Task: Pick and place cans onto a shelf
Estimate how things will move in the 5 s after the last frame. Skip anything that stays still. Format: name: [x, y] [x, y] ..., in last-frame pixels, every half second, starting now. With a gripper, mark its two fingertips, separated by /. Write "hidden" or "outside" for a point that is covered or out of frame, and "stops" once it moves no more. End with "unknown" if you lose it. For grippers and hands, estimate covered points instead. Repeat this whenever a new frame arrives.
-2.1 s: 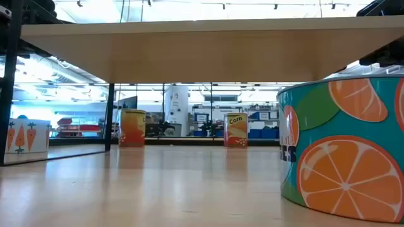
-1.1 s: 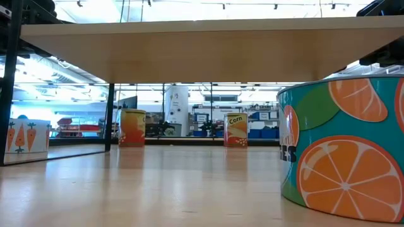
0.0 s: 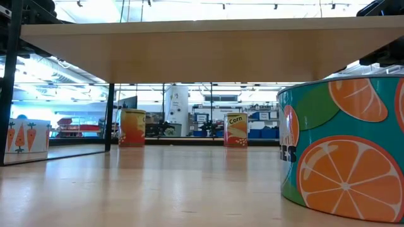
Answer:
right gripper: [328, 68]/[338, 71] [328, 68]/[338, 71] [325, 61]/[336, 63] [319, 50]/[331, 50] [303, 50]/[322, 50] [294, 71]/[328, 73] [290, 88]/[324, 89] [287, 95]/[321, 95] [286, 89]/[319, 89] [272, 63]/[308, 63] [264, 41]/[306, 41]

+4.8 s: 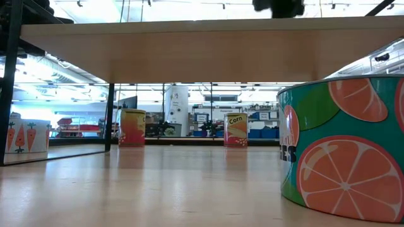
teal can with orange slices: [356, 149] [356, 149] [356, 149] [356, 149] [356, 149] [356, 149] [341, 148] [347, 148] [365, 83] hidden [330, 1]
right gripper: [259, 41]/[297, 41] [271, 41]/[319, 41] [275, 39]/[325, 39] outside outside [285, 39]/[403, 32] [258, 91]/[403, 91] [267, 127]/[403, 126] [280, 83]/[403, 73] outside outside

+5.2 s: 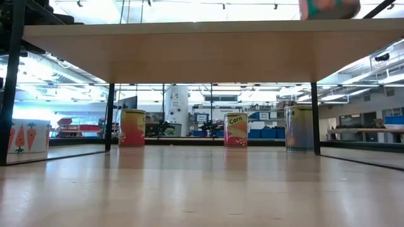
teal can with orange slices: [330, 1] [323, 3] [328, 4] [328, 4] [329, 4] [329, 4] [329, 4] [329, 4] [329, 4] [325, 5] [320, 6]
right gripper: outside outside [294, 17]/[352, 12] [294, 29]/[351, 25] [294, 31]/[350, 27] [295, 33]/[350, 29] [295, 34]/[350, 30] [293, 35]/[350, 31] [292, 34]/[350, 31] [290, 32]/[348, 28] [288, 27]/[345, 23]

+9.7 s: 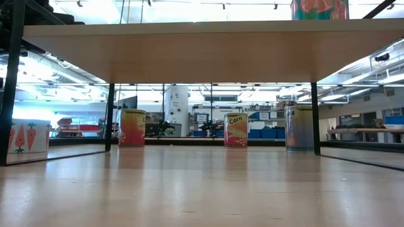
green spotted can: hidden hidden hidden [232, 22] [236, 34] [236, 35] hidden hidden hidden hidden hidden
right gripper: outside outside outside [233, 19]/[248, 17] [230, 36]/[247, 36] [230, 37]/[247, 37] [230, 38]/[248, 38] [230, 38]/[250, 38] [232, 38]/[255, 38] [233, 38]/[259, 38] [232, 37]/[260, 37]

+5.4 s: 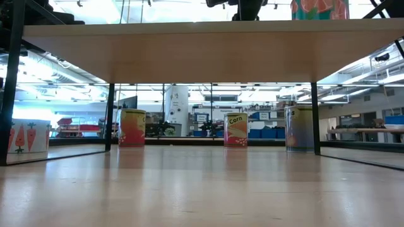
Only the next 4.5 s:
left gripper: [63, 55]/[69, 52] [63, 55]/[69, 52] [59, 50]/[69, 47] [54, 42]/[69, 39] outside outside outside outside [0, 84]/[17, 88] [18, 84]/[37, 88]
right gripper: [230, 35]/[258, 35] [220, 26]/[247, 19] [214, 21]/[240, 9] outside outside outside outside outside outside outside

